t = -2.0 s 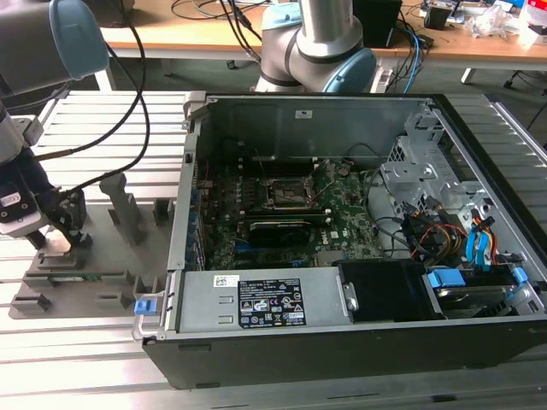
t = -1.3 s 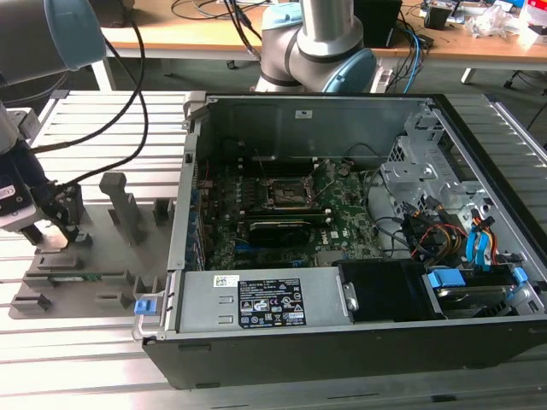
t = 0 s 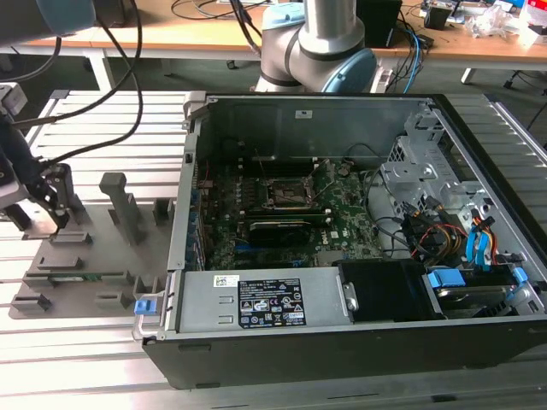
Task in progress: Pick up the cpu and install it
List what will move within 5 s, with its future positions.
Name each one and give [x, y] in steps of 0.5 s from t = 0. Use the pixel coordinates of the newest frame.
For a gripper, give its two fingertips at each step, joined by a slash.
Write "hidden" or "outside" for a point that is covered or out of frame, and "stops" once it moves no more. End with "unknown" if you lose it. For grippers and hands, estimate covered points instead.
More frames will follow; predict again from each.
silver square CPU: [40, 224] [35, 217] [30, 211] [26, 205] [20, 199] [15, 194] [10, 185] [6, 179] [3, 175] hidden hidden
gripper: [76, 233]/[46, 236] [73, 229]/[42, 232] [68, 222]/[37, 225] [65, 217]/[32, 220] [61, 212]/[28, 215] [57, 206]/[23, 209] [53, 200]/[18, 203] [50, 196]/[15, 199] [47, 191]/[11, 194] [42, 185]/[5, 188] [37, 178]/outside

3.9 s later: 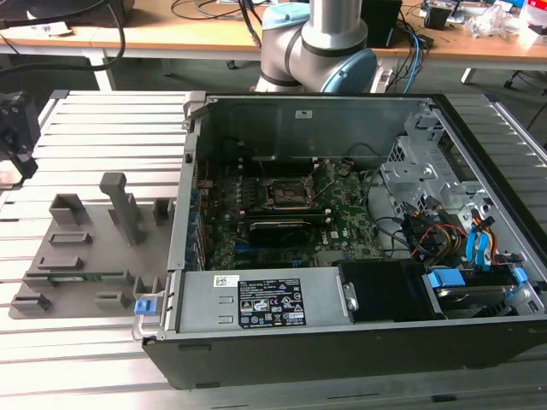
silver square CPU: [3, 175] hidden hidden hidden hidden hidden hidden hidden hidden hidden [51, 108]
gripper: [48, 193]/[12, 195] [44, 187]/[7, 190] [38, 179]/[1, 182] [34, 173]/outside [26, 162]/outside [11, 140]/outside [10, 138]/outside [14, 137]/outside [33, 137]/outside [57, 136]/[15, 139] [86, 135]/[44, 138]

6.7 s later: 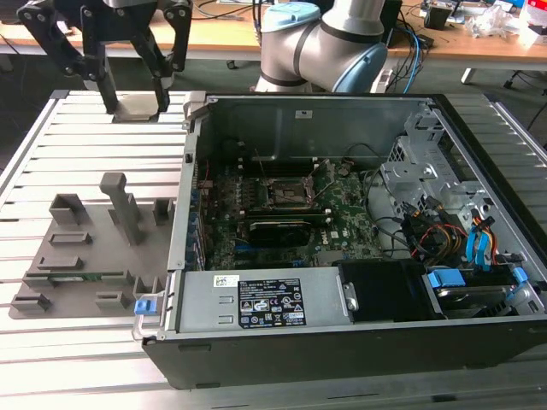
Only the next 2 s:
silver square CPU: [137, 108] [150, 107] [180, 104] [193, 107] [199, 111]
gripper: [166, 133]/[127, 135] [182, 132]/[142, 135] [209, 130]/[170, 132] [216, 128]/[179, 130] [223, 133]/[187, 135]

